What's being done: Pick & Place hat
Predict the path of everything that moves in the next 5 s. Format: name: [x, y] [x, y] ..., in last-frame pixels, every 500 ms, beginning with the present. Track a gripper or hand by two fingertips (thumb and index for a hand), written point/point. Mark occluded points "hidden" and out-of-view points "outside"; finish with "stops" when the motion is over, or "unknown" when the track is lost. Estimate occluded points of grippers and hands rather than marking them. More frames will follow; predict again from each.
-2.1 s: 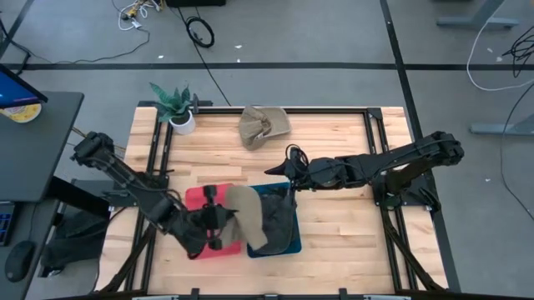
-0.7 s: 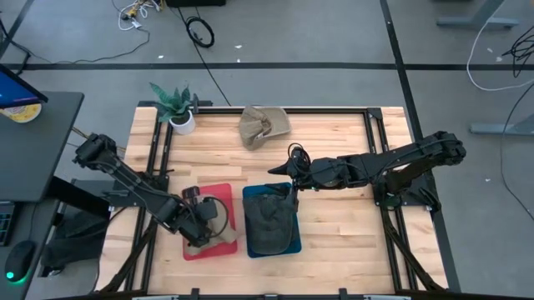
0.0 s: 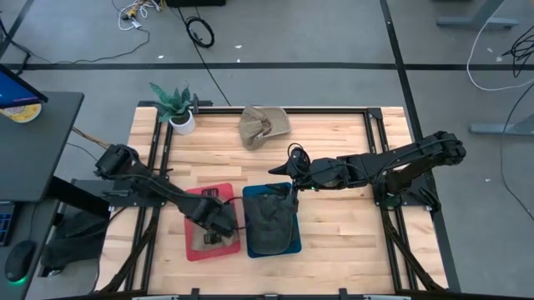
tan baseball cap: [263, 126] [263, 126] [263, 126] [263, 126] [263, 126] [263, 126] [263, 126] [263, 126] [264, 114] [254, 118] [256, 138]
robot's left gripper: [217, 216]/[217, 217] [219, 211]/[220, 214] [219, 210]/[220, 219] [218, 211]/[219, 222] [222, 212]/[223, 223] [222, 211]/[223, 222] [223, 210]/[224, 221] [223, 210]/[225, 221] [223, 211]/[224, 221] [226, 204]/[227, 215] [239, 202]/[240, 214]
robot's right gripper: [266, 185]/[269, 172] [266, 185]/[269, 172] [266, 185]/[269, 173] [271, 175]/[275, 163] [273, 171]/[277, 159] [281, 152]/[287, 143] [287, 144]/[292, 135] [280, 138]/[284, 129] [284, 134]/[284, 134] [272, 148]/[273, 148] [275, 170]/[275, 170]

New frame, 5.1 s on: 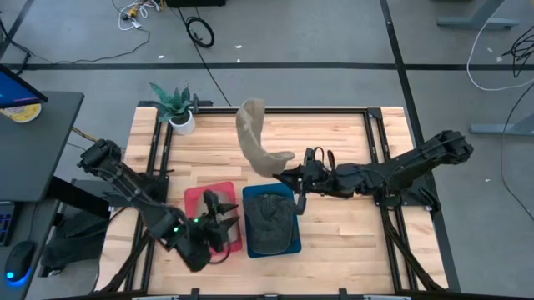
tan baseball cap: [258, 142] [250, 166] [249, 182] [249, 193] [251, 196] [252, 196] [248, 202] [240, 209] [230, 214] [222, 217] [218, 219]
robot's left gripper: [238, 205]/[239, 216] [226, 205]/[231, 213] [226, 204]/[231, 212] [241, 199]/[245, 209] [251, 204]/[252, 216] [250, 204]/[251, 211] [250, 214]/[250, 214] [243, 218]/[243, 218] [227, 221]/[227, 221] [209, 223]/[209, 223] [207, 230]/[207, 230]
robot's right gripper: [274, 174]/[274, 173] [273, 194]/[273, 194] [277, 208]/[277, 207] [281, 217]/[280, 217] [279, 216]/[279, 216] [279, 216]/[279, 215] [279, 217]/[278, 213] [275, 206]/[274, 195] [271, 187]/[271, 175] stops

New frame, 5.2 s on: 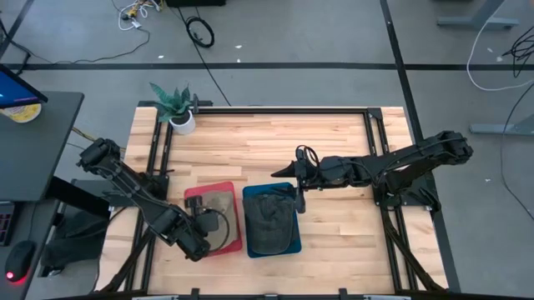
robot's left gripper: [209, 227]/[209, 227] [209, 229]/[209, 229] [214, 229]/[214, 229] [215, 230]/[215, 230] [216, 226]/[217, 229] [214, 226]/[215, 234] [218, 229]/[218, 238] [227, 214]/[227, 223] [233, 204]/[235, 212] [228, 208]/[230, 216] [239, 208]/[240, 216]

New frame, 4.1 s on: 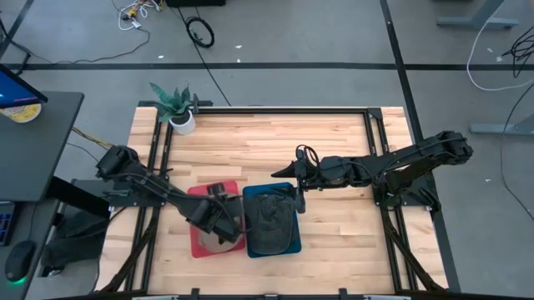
robot's left gripper: [230, 204]/[232, 212] [229, 207]/[231, 215] [240, 209]/[241, 217] [238, 211]/[238, 219] [241, 205]/[241, 214] [262, 217]/[261, 226] [268, 211]/[266, 219] [270, 193]/[269, 202] [262, 184]/[261, 193] [239, 180]/[238, 190] [214, 182]/[211, 191]
robot's right gripper: [271, 187]/[271, 176] [271, 187]/[271, 176] [270, 187]/[271, 175] [270, 186]/[270, 174] [273, 184]/[273, 171] [273, 185]/[274, 172] [283, 193]/[282, 181] [318, 182]/[316, 169] [334, 174]/[333, 162] [335, 169]/[335, 157] [343, 168]/[342, 156]

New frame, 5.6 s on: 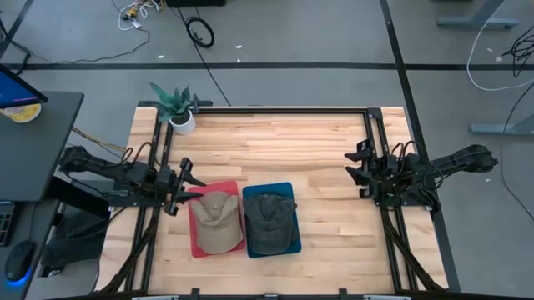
robot's right gripper: [346, 167]/[345, 155] [345, 169]/[344, 157] [336, 175]/[336, 163] [328, 178]/[329, 167] [327, 175]/[329, 165] [329, 188]/[327, 177] [331, 199]/[328, 189] stops

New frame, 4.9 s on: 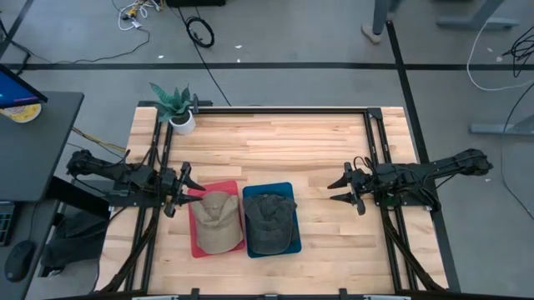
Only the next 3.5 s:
human hand: outside outside outside outside [0, 262]/[5, 244] [3, 259]/[23, 241] [2, 259]/[18, 243] [1, 260]/[18, 245]

